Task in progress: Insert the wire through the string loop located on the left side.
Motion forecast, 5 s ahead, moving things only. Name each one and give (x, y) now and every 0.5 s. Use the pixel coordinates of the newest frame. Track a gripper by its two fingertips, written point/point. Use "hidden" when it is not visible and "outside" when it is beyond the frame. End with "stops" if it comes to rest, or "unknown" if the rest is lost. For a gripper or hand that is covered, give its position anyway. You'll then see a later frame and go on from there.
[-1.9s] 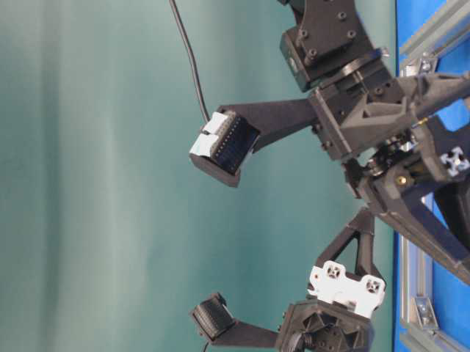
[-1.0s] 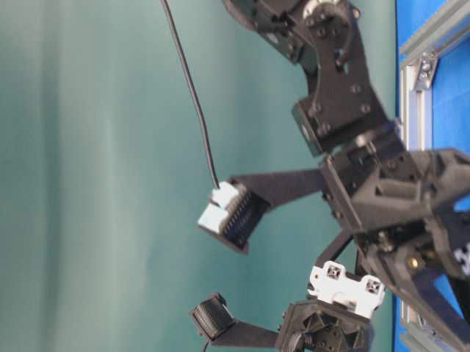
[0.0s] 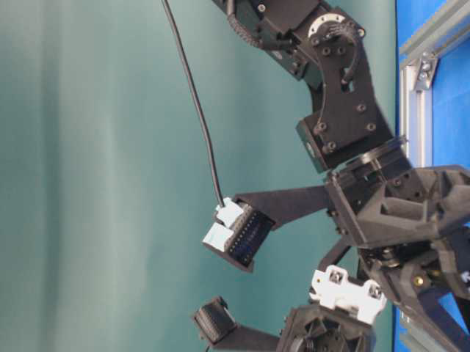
left gripper: (374, 215)/(370, 213) (391, 289)/(388, 287) outside outside outside outside outside outside outside outside outside

